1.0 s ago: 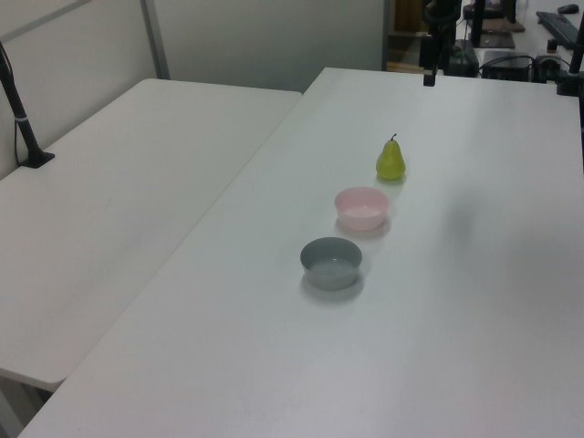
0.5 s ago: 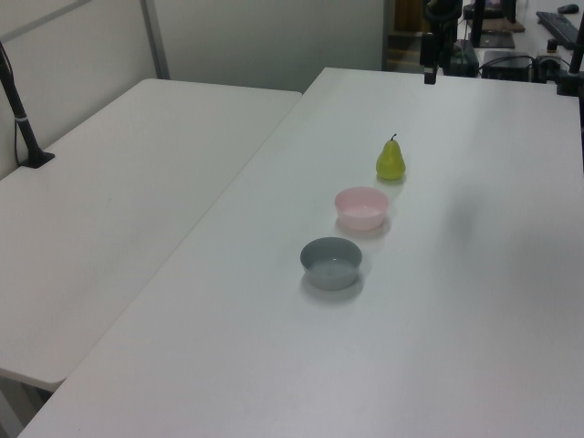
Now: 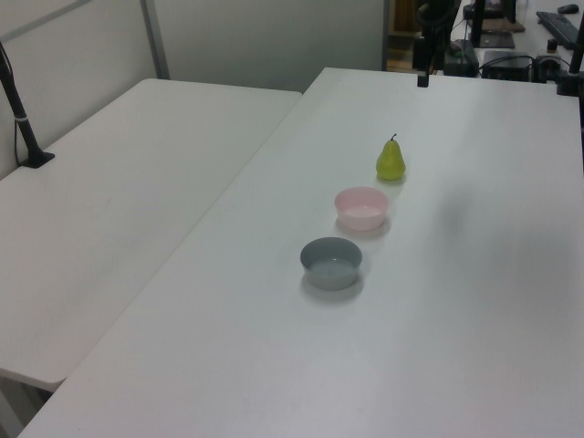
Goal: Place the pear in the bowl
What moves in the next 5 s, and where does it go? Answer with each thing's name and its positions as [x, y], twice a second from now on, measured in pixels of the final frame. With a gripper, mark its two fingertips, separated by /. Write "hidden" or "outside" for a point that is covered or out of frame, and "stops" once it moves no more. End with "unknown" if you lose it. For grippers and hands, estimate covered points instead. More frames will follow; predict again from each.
green pear: [391, 162] [391, 162] [391, 162] [391, 162] [391, 161] [391, 156] [391, 121] [378, 128] [369, 160] [370, 183] [363, 200]
gripper: [437, 71]/[423, 87] [419, 86]/[404, 104] [400, 102]/[386, 121] [390, 135]/[379, 156] [392, 154]/[383, 175] [392, 153]/[386, 171] [398, 101]/[390, 118] [377, 123]/[372, 142] [367, 151]/[364, 173] [373, 181]/[369, 203] [363, 184]/[358, 211]

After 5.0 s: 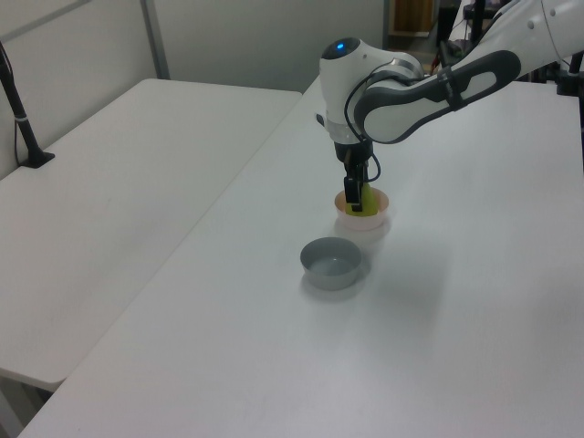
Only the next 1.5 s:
gripper: [363, 184]/[358, 211] [359, 168]/[352, 194] [383, 116]/[374, 138] [411, 96]/[399, 114]

